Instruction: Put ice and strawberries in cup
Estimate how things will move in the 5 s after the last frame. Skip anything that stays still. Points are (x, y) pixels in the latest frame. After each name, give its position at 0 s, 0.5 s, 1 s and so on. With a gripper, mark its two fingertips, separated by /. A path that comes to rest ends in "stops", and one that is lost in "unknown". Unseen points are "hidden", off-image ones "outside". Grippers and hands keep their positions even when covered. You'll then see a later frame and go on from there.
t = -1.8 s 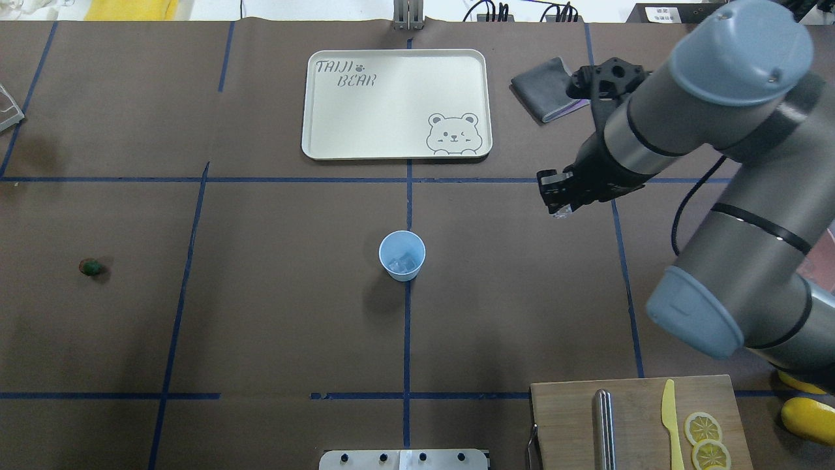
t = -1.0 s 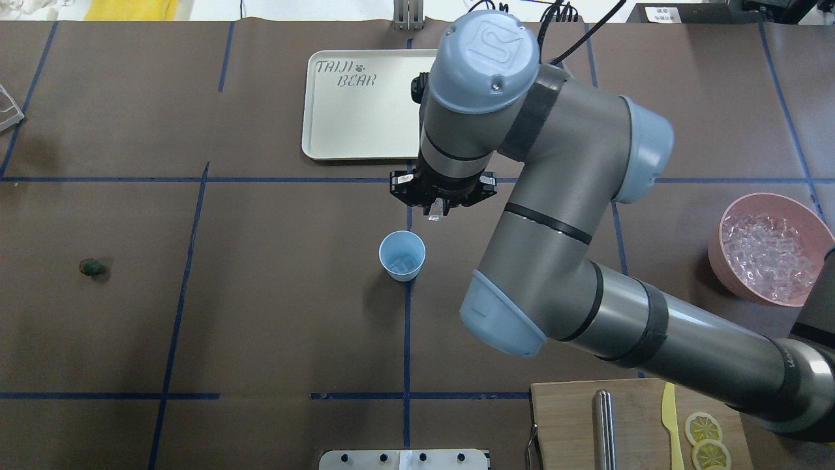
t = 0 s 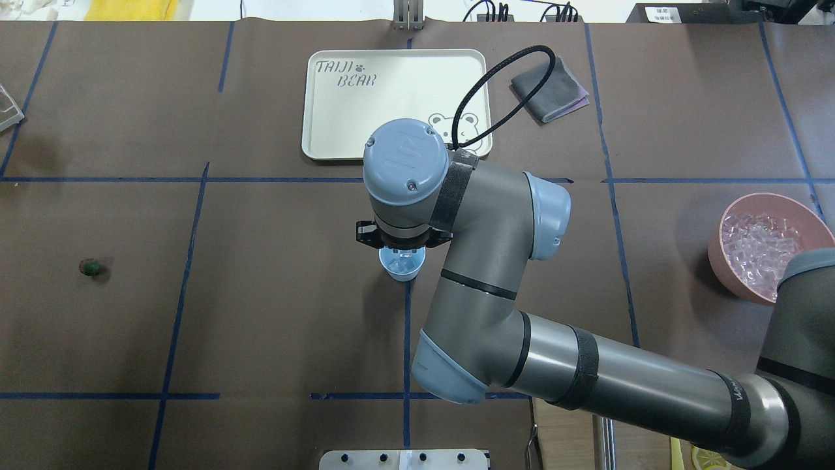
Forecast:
right gripper: (397, 253)/(412, 253) (386, 248)/(424, 248) (379, 237)/(435, 236) (464, 176)/(525, 172) (610, 119)/(666, 106) (799, 118)/(824, 102) outside outside outside outside outside
left gripper: outside outside outside outside outside outside outside outside (43, 219)/(0, 206) (67, 233)/(22, 222) (99, 255)/(54, 247)

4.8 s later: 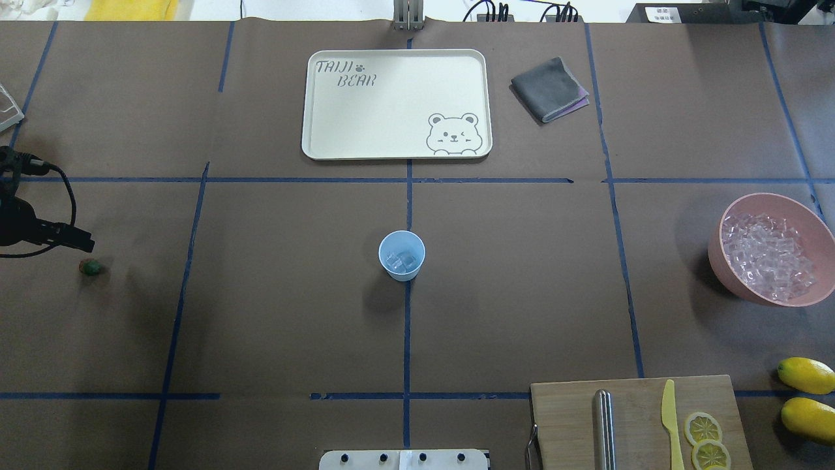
red strawberry with green top: (91, 268) (91, 268) (91, 268) (90, 268) (86, 264) (75, 247) (70, 224) (196, 230) (322, 246) (361, 244) (400, 242)
left gripper: (91, 248)/(46, 239) (107, 262)/(63, 256) (104, 267)/(78, 263) (100, 269)/(81, 265) (97, 265)/(78, 261) (87, 247)/(66, 244) (83, 224)/(60, 220) (209, 228)/(185, 226) (335, 244)/(310, 244) (373, 240)/(349, 241) (412, 236)/(387, 238)

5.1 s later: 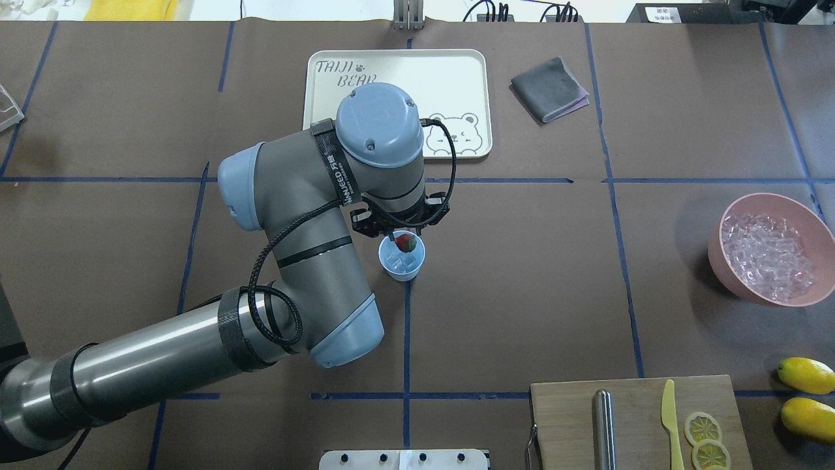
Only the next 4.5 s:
left gripper: (417, 235)/(393, 238) (351, 234)/(316, 231) (284, 233)/(239, 225) (248, 232)/(198, 222) outside outside outside outside outside outside

